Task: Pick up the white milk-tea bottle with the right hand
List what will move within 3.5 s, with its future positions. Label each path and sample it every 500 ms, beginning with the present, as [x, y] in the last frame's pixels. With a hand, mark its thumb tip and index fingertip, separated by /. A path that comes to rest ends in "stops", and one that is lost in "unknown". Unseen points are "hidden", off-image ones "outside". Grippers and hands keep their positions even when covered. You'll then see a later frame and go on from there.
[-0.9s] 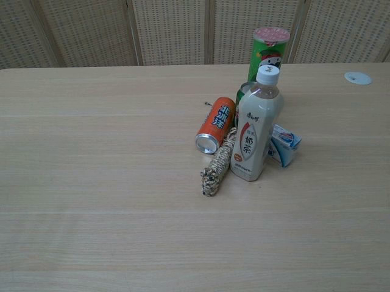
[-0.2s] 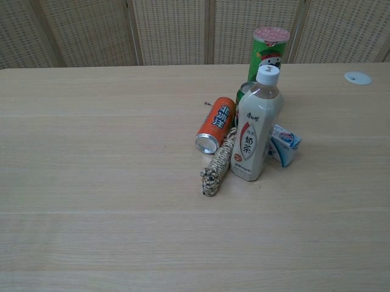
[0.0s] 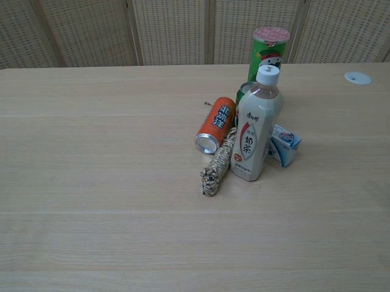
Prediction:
white milk-tea bottle: [256, 127] [256, 127] [256, 127] [256, 127] [256, 127] [256, 127] [259, 132] [267, 84]
right robot hand: outside [374, 119]/[362, 63] [323, 119]/[313, 69] [278, 118]/[276, 72] [245, 119]/[252, 72] [240, 106]/[260, 64] [243, 110]/[254, 89] [254, 57]/[266, 35]

